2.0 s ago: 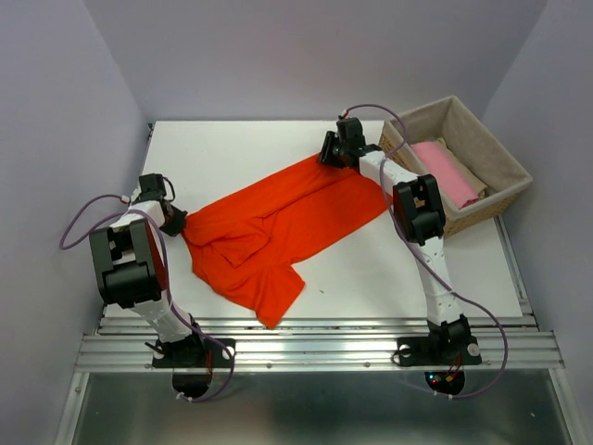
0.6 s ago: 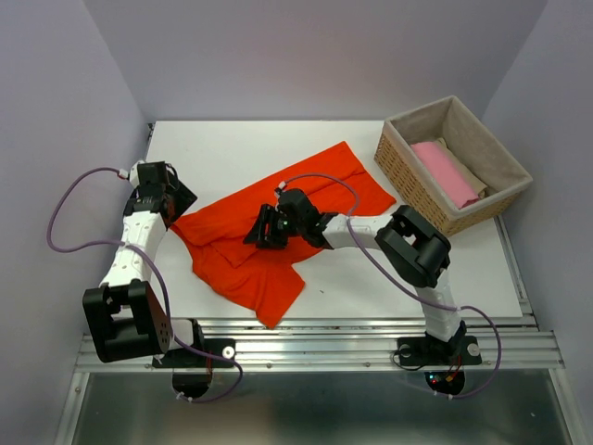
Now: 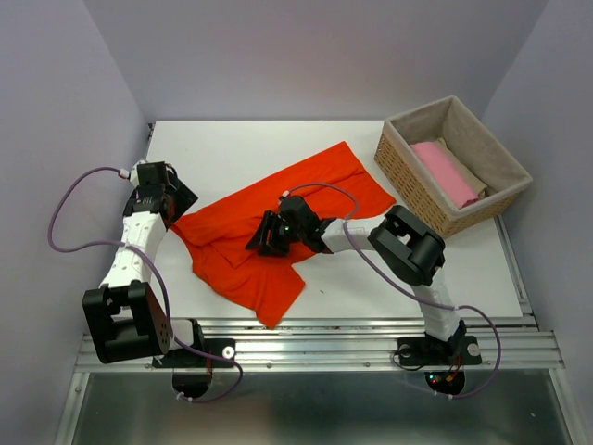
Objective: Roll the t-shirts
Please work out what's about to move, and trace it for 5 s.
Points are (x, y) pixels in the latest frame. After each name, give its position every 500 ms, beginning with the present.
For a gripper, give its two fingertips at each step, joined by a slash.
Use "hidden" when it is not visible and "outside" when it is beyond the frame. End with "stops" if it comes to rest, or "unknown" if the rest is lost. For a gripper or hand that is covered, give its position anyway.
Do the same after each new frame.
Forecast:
red t-shirt: (280, 227) (280, 227) (280, 227) (280, 227) (281, 227) (281, 227) (280, 225) (278, 213) stops
robot's left gripper: (175, 216)/(192, 200) (175, 216)/(192, 201) (176, 219)/(192, 203) (176, 220)/(193, 204) (176, 221)/(193, 205) (195, 226)/(211, 212) (206, 238)/(220, 226) (203, 207)/(217, 196) (192, 175)/(207, 166) (187, 226)/(206, 214) (205, 269)/(221, 257)
robot's right gripper: (246, 248)/(257, 253) (247, 247)/(253, 250) (251, 247)/(251, 247) (252, 251)/(252, 251) (258, 256)/(260, 256) (286, 232)/(292, 234) (335, 208)/(341, 211) (341, 205)/(347, 208) (338, 228)/(346, 232) (358, 212)/(374, 219) (358, 220)/(378, 227)

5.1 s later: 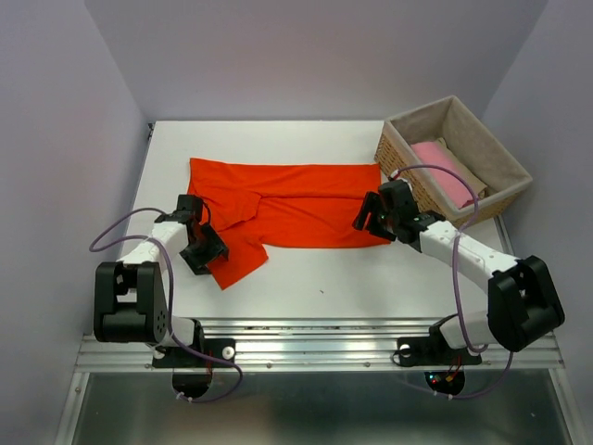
red t-shirt: (275, 211) (274, 211) (274, 211) (274, 211) (274, 209) (274, 199) stops
robot's left gripper: (210, 271)/(226, 259) (216, 273)/(232, 261) (216, 282)/(232, 271) (207, 217)/(223, 206) (205, 204)/(219, 196) (207, 186)/(221, 180) (191, 222)/(207, 213) (203, 268)/(215, 257) (220, 250)/(220, 250) (220, 235)/(220, 235) (220, 232)/(220, 232)
robot's right gripper: (356, 223)/(375, 229) (357, 230)/(375, 238) (358, 231)/(375, 239) (351, 217)/(368, 224) (350, 214)/(367, 221) (349, 209)/(365, 217) (349, 205)/(368, 214) (350, 205)/(369, 214) (356, 223)/(374, 233) (367, 238)/(378, 251) (376, 239)/(376, 239)

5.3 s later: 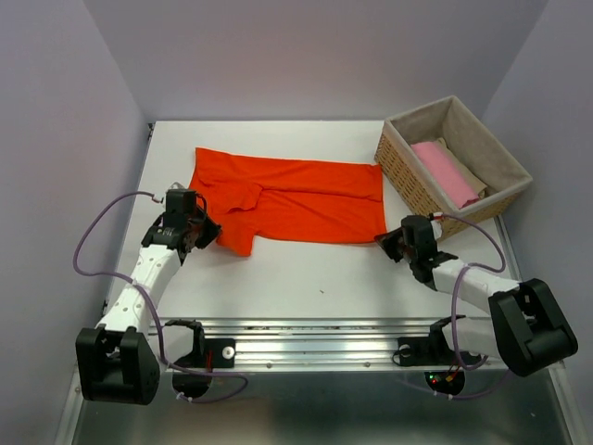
robot's left gripper: (220, 231)/(220, 231) (218, 236)/(218, 236) (218, 212)/(218, 212) (219, 191)/(219, 191) (213, 187)/(213, 187) (212, 198)/(212, 198) (213, 223)/(213, 223) (214, 198)/(214, 198) (214, 186)/(214, 186) (216, 181)/(216, 181) (203, 167)/(215, 160)
robot's right gripper: (378, 236)/(378, 236) (384, 240)/(384, 240) (384, 227)/(384, 227) (380, 212)/(380, 212) (383, 205)/(383, 205) (387, 211)/(387, 211) (389, 231)/(389, 231) (388, 220)/(388, 220) (384, 210)/(384, 210) (383, 204)/(384, 205) (364, 197)/(373, 203)

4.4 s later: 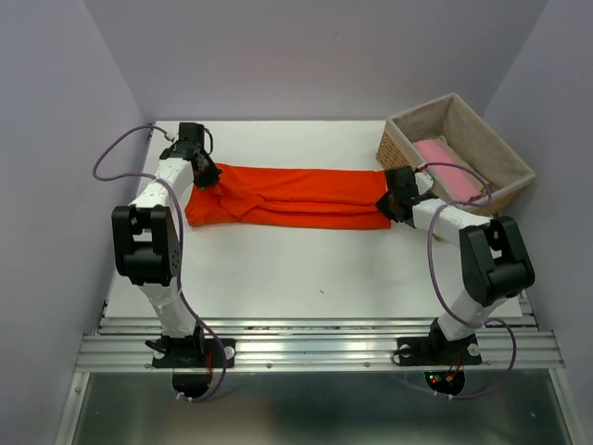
robot's left gripper: (216, 182)/(216, 182) (206, 170)/(218, 163) (206, 184)/(219, 177) (213, 204)/(231, 195) (218, 203)/(229, 197) (223, 198)/(223, 198) (233, 180)/(233, 180) (233, 177)/(244, 170) (226, 177)/(247, 164) (233, 198)/(255, 185) (253, 173)/(273, 161)
robot's right gripper: (384, 206)/(384, 206) (372, 196)/(382, 203) (327, 207)/(334, 209) (324, 201)/(332, 203) (326, 196)/(333, 199) (327, 200)/(334, 202) (327, 200)/(334, 202) (327, 203)/(335, 205) (328, 196)/(336, 199) stops

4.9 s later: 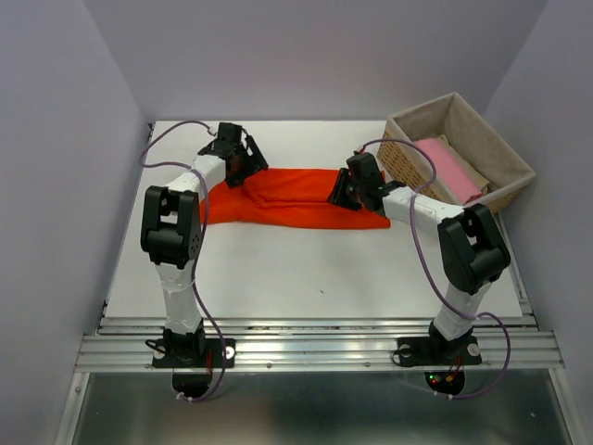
red t-shirt: (286, 196) (286, 196) (286, 196) (286, 196) (289, 201) (295, 213) (300, 224) (300, 219) (298, 205) (299, 197) (301, 197)
robot's left gripper: (245, 182)/(266, 169) (263, 169)/(282, 157) (241, 181)/(242, 181) (228, 216)/(228, 216) (221, 204)/(221, 204) (264, 171)/(264, 171) (253, 160)/(253, 160) (267, 184)/(267, 184) (276, 171)/(276, 171) (277, 159)/(277, 159) (261, 141)/(266, 140)
robot's right gripper: (330, 199)/(338, 201) (332, 200)/(340, 203) (349, 188)/(352, 189) (362, 189)/(363, 189) (359, 213)/(360, 213) (330, 266)/(332, 266) (337, 236)/(340, 236) (330, 225)/(332, 225) (319, 207)/(321, 208) (325, 190)/(329, 191) (337, 222)/(343, 223)

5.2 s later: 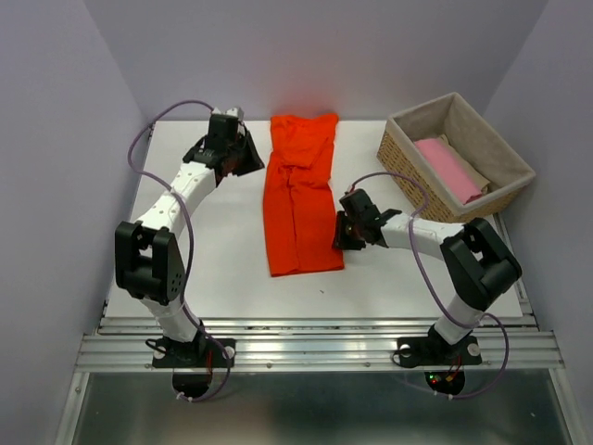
robot's left gripper: (259, 167)/(264, 165) (255, 229)/(260, 227) (247, 264)/(258, 260) (248, 266)/(258, 261) (256, 277)/(267, 272) (264, 281)/(274, 275) (272, 282)/(272, 282) (272, 277)/(272, 277) (275, 258)/(275, 258) (275, 253)/(275, 253) (278, 245)/(278, 245)
robot's right gripper: (333, 245)/(339, 246) (331, 263)/(334, 263) (328, 268)/(340, 271) (327, 280)/(327, 280) (343, 278)/(343, 278) (340, 277)/(344, 278) (342, 279)/(344, 279) (348, 279)/(348, 279) (349, 264)/(349, 264) (346, 248)/(346, 248) (347, 243)/(347, 243)

